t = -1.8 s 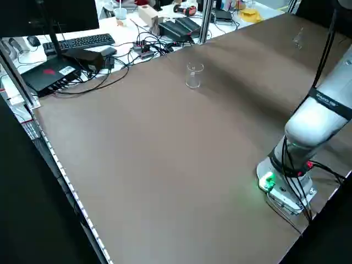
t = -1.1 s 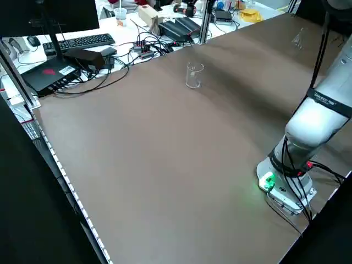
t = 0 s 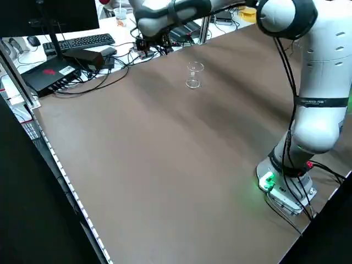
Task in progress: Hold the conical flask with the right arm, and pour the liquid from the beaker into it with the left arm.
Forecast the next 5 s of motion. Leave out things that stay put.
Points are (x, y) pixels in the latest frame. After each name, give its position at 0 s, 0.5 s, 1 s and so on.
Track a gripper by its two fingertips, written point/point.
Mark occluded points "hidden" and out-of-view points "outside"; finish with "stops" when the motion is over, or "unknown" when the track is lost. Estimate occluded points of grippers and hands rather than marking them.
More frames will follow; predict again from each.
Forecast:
left gripper: (146, 56)/(167, 53) (152, 54)/(172, 55) (160, 63)/(179, 68) (169, 69)/(186, 76) (178, 73)/(194, 80) (182, 72)/(198, 79) (184, 71)/(200, 79) (185, 71)/(202, 79) (187, 72)/(203, 79) stops
right gripper: outside outside outside outside outside outside outside outside (310, 14)/(322, 20) (306, 19)/(317, 25) (302, 25)/(311, 30)

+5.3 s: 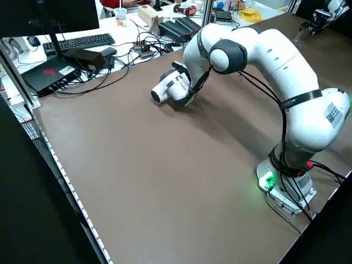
clear conical flask: (298, 40) hidden hidden hidden hidden (272, 41) (258, 44) (250, 48) (248, 52) (245, 55) (245, 56)
left gripper: (189, 72)/(201, 79) (193, 61)/(206, 67) (197, 50)/(210, 56) (202, 40)/(215, 45) (212, 30)/(225, 35) (221, 30)/(233, 35) (227, 33)/(239, 38) (229, 35)/(242, 40) stops
right gripper: (300, 28)/(308, 33) (299, 27)/(306, 31) (299, 26)/(304, 30) (297, 25)/(302, 29) (288, 26)/(293, 29) (274, 29)/(278, 32) (259, 32)/(263, 36) (252, 36)/(255, 39) (249, 39)/(252, 42) (247, 42)/(250, 45) (246, 43)/(250, 46)

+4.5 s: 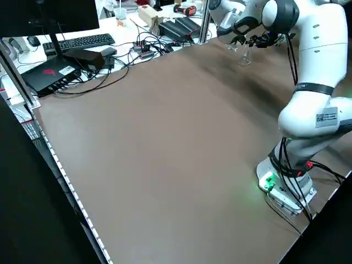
left gripper: (230, 35)/(243, 42) (231, 35)/(243, 43) (233, 36)/(243, 43) (233, 36)/(244, 44) (234, 35)/(245, 44) (235, 35)/(245, 44) (235, 35)/(246, 44) (236, 35)/(247, 44) stops

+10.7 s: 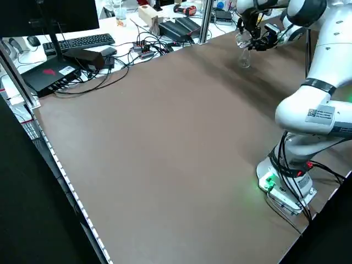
clear glass beaker: (244, 39) hidden hidden hidden hidden (195, 74) (191, 75) (188, 75) stops
clear conical flask: (245, 58) (249, 55) (253, 53) (259, 50) (275, 44) (289, 38) (290, 38) stops
left gripper: (241, 32)/(252, 42) (227, 31)/(239, 39) (214, 30)/(226, 36) (202, 32)/(214, 38) (196, 51)/(208, 57) (190, 69)/(203, 76) (186, 70)/(199, 77) (182, 71)/(195, 78) (180, 71)/(195, 78) stops
right gripper: (246, 46)/(250, 49) (251, 43)/(254, 47) (255, 41)/(258, 45) (261, 39)/(264, 42) (277, 33)/(280, 36) (291, 28)/(295, 31) (293, 28)/(298, 32) (294, 28)/(301, 32) outside outside outside

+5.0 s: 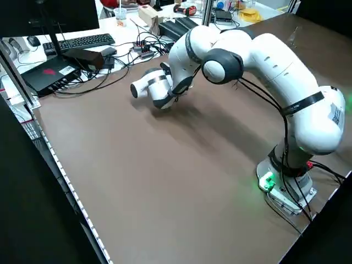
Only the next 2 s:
left gripper: (178, 71)/(195, 79) (175, 62)/(194, 67) (173, 53)/(192, 54) (171, 43)/(192, 41) (180, 27)/(202, 24)

